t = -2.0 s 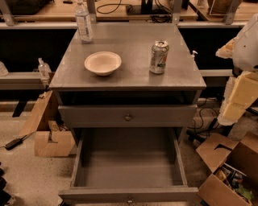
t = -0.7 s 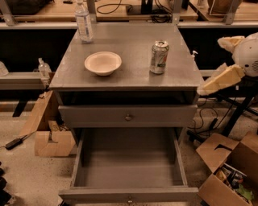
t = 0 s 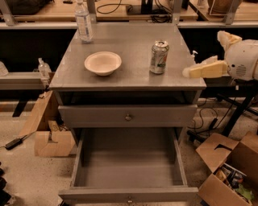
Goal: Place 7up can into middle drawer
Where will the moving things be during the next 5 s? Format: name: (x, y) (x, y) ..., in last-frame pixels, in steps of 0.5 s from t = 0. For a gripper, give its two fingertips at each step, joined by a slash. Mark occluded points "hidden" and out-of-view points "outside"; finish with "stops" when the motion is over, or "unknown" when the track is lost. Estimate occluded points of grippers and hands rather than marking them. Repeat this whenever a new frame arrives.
silver 7up can: (159, 57) (159, 57) (159, 57) (159, 57) (159, 57) (159, 57) (156, 58) (156, 58) (155, 58) (156, 64) (157, 86)
robot gripper: (185, 73)/(220, 34) (180, 71)/(216, 33) (170, 69)/(205, 33) (159, 66)/(192, 35) (153, 64)/(183, 38) (149, 61)/(174, 43) (148, 58)/(158, 49) (147, 58)/(156, 49) (146, 58)/(155, 48) (145, 67)/(155, 54) (146, 89)/(155, 75)

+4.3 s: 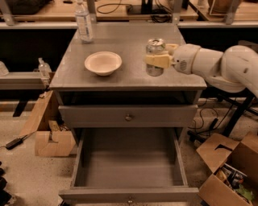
silver 7up can: (155, 57) (156, 79) (157, 100) (158, 115) (150, 120) (129, 135) (115, 147) (110, 151) (107, 154) (104, 156) (101, 158)
robot gripper: (145, 59)/(155, 47) (146, 81)/(155, 68) (147, 103)/(155, 88) (147, 118)/(155, 102) (140, 123)/(146, 108) (121, 139)/(126, 124) (107, 150)/(113, 136) (103, 154)/(108, 142) (99, 157)/(105, 145) (97, 160)/(102, 147) (94, 162)/(100, 150)

